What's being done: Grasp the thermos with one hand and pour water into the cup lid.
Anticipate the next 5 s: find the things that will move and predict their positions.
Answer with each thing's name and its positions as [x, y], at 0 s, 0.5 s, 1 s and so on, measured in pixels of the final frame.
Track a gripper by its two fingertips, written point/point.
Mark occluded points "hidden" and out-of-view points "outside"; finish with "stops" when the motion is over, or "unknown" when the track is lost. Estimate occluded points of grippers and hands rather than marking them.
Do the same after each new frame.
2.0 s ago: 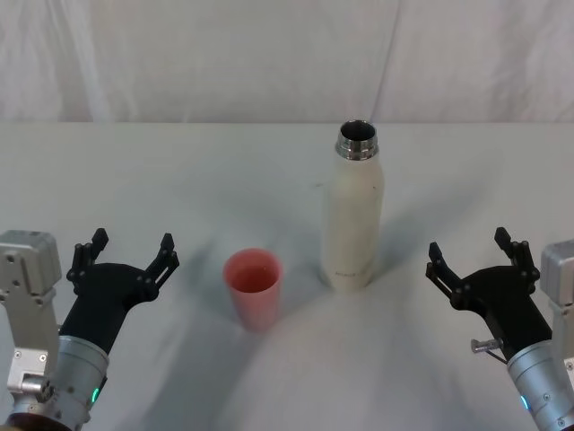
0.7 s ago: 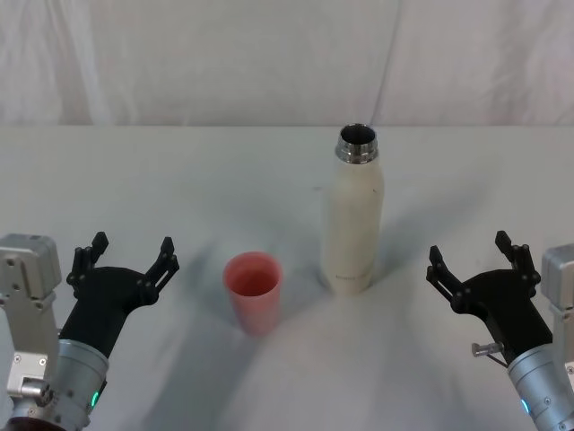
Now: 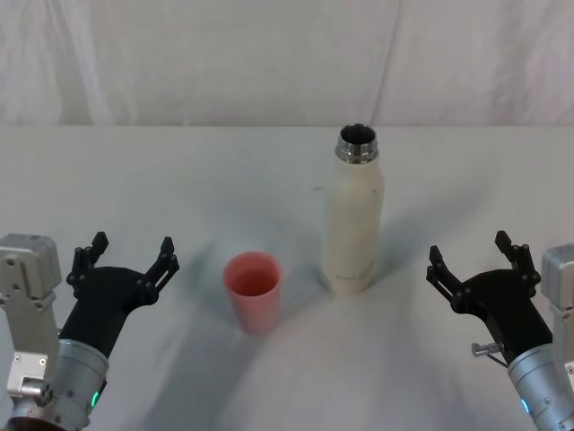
cream thermos bottle: [352, 214] [352, 214] [352, 214] [352, 214] [353, 213] [352, 211] [346, 211] [344, 209] [347, 206] [352, 203] [368, 186]
robot's right gripper: [432, 242]/[496, 229] [396, 247]/[455, 231] [364, 240]/[420, 222] [343, 230]/[398, 211] [332, 226]/[386, 207] [327, 223]/[380, 205] [316, 218]/[369, 200] [310, 216]/[362, 199] [311, 212]/[362, 195] [316, 208]/[366, 193] [332, 190]/[384, 174]

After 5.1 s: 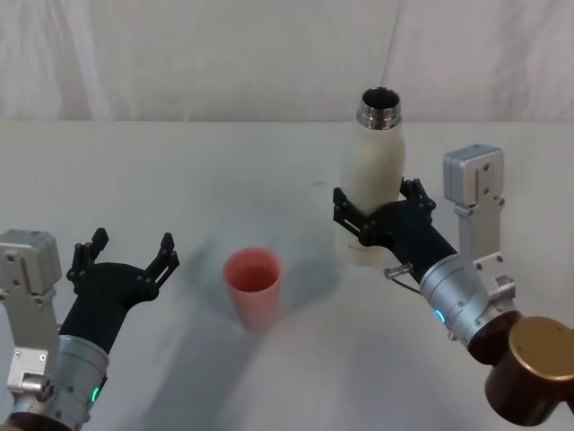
cream thermos bottle: [371, 181] [378, 183] [378, 185] [378, 183] [375, 187] [369, 196] [363, 205] [361, 212] [361, 216] stops
robot's right gripper: [335, 188]/[387, 172] [341, 189]/[394, 172] [340, 189]/[394, 172] [343, 187]/[397, 167] [337, 200]/[389, 167] [328, 219]/[373, 175] [331, 228]/[368, 180] [335, 232]/[364, 184] [337, 237]/[358, 188] [343, 238]/[358, 190] [344, 237]/[355, 189]

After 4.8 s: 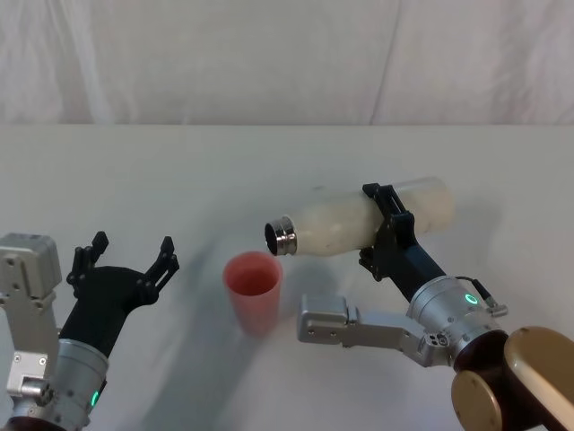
cream thermos bottle: [363, 219] [362, 217] [361, 214] [361, 212] [360, 210] stops
robot's right gripper: [344, 238]/[356, 190] [344, 236]/[354, 189] [344, 237]/[351, 190] [343, 236]/[349, 189] [343, 233]/[348, 186] [342, 232]/[347, 184] [342, 229]/[346, 182] [343, 229]/[345, 181] [343, 229]/[345, 182] [342, 229]/[346, 182] [340, 235]/[350, 186]

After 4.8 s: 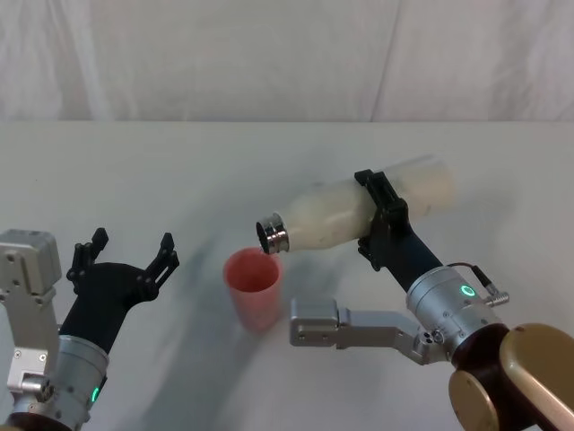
cream thermos bottle: [360, 206] [360, 208] [361, 211] [361, 214] [378, 216] [398, 228] [416, 224] [416, 210] [408, 204] [400, 201] [398, 202]
robot's right gripper: [341, 231]/[348, 183] [340, 238]/[352, 189] [337, 239]/[350, 190] [340, 233]/[359, 183] [351, 236]/[382, 186] [366, 245]/[410, 201] [381, 239]/[433, 205] [378, 221]/[433, 193] [371, 212]/[424, 191] [363, 206]/[415, 189] [362, 204]/[414, 188]

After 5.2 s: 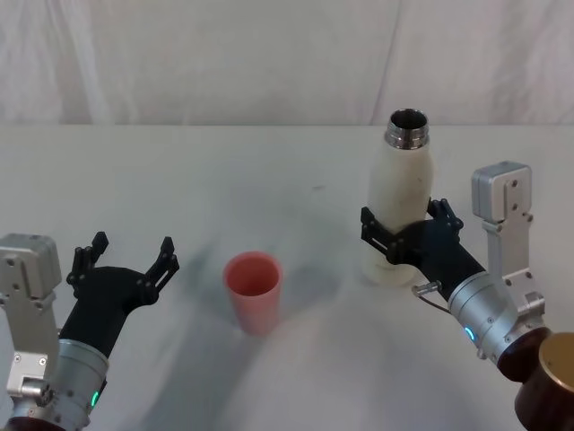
robot's right gripper: [362, 204]/[414, 189] [361, 207]/[413, 192] [360, 210]/[412, 195] [361, 210]/[412, 196] [360, 212]/[412, 198] [357, 213]/[408, 199] [356, 214]/[409, 199] [364, 218]/[419, 203] [385, 232]/[441, 217] [407, 248]/[469, 233] [420, 257]/[484, 243]

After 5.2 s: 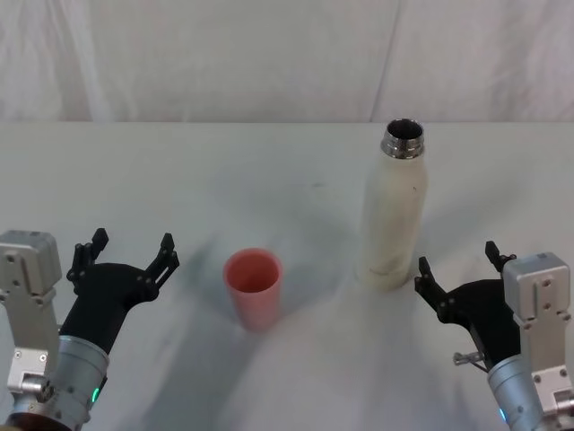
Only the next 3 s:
robot's right gripper: [420, 256]/[484, 242] [413, 251]/[476, 237] stops

